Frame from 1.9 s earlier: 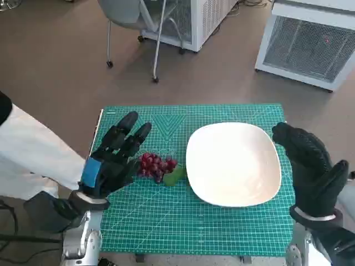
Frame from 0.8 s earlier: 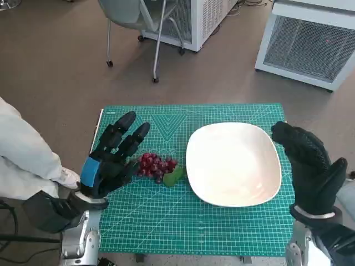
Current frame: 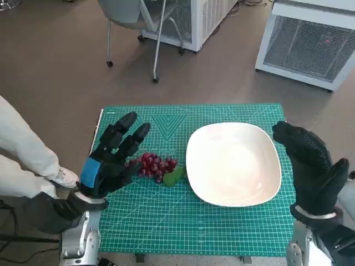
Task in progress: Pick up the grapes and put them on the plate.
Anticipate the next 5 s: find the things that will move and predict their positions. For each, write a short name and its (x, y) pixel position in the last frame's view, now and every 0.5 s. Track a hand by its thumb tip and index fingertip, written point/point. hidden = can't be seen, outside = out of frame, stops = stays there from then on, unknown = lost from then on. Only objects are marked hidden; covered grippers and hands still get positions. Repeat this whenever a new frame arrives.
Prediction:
left robot hand: (140, 163)/(149, 124) (149, 178)/(149, 126) (147, 182)/(155, 134) (145, 185)/(161, 143) (147, 182)/(162, 144) (150, 177)/(164, 144) (151, 174)/(163, 142) (151, 170)/(164, 151) (151, 170)/(163, 156) stops

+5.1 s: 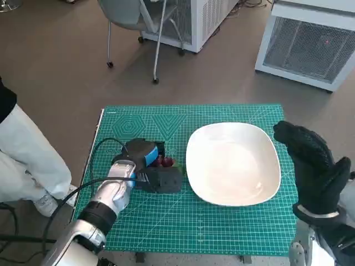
red grape bunch with green leaf: (153, 166) (150, 165) (148, 157) (144, 147) (145, 143) (171, 146) (206, 142) (211, 149) (216, 156) (219, 161) (219, 161)
left robot hand: (150, 169)/(161, 157) (148, 169)/(159, 157) (146, 162)/(160, 146) (142, 153)/(159, 134) (143, 150)/(160, 127) (167, 152)/(183, 132) (200, 145)/(223, 123) (213, 148)/(234, 127) (225, 150)/(244, 130) (225, 148)/(241, 126) (206, 137)/(217, 110)
right robot hand: (347, 159)/(276, 129) (346, 158)/(276, 128) (346, 156)/(276, 126) (344, 155)/(275, 126) (343, 155)/(274, 125) (344, 155)/(275, 126) (350, 156)/(280, 126) (352, 159)/(287, 128) (354, 162)/(293, 130) (354, 164)/(295, 131) (354, 167)/(292, 131)

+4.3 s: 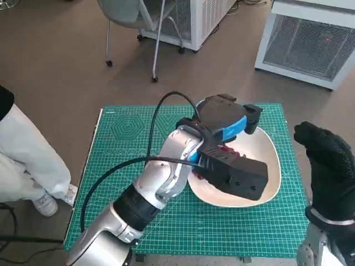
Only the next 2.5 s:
left robot hand: (232, 152)/(251, 132) (213, 142)/(227, 116) (194, 131)/(203, 101) (169, 129)/(177, 93) (132, 152)/(146, 108) (130, 154)/(146, 107)
right robot hand: (354, 163)/(297, 131) (354, 166)/(293, 131) (354, 168)/(290, 131) (354, 168)/(287, 131) (354, 163)/(283, 129) (353, 163)/(282, 130)

